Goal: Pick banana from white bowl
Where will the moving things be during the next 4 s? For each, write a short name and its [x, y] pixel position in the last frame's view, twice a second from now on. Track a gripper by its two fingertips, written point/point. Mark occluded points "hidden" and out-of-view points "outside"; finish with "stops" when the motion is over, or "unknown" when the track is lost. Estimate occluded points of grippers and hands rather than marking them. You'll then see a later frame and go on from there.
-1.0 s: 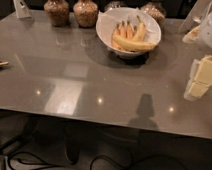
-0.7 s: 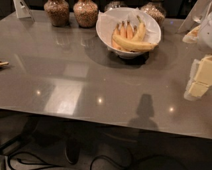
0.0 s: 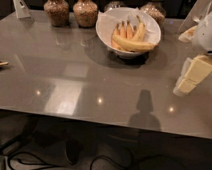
robot gripper: [178, 93]/[180, 39] [162, 80]/[169, 30] [147, 68]/[157, 22] [137, 58]/[151, 17] [137, 56]/[155, 19] [134, 54]/[148, 28] [132, 54]/[142, 36] [132, 52]/[141, 37] [134, 49]/[141, 36]

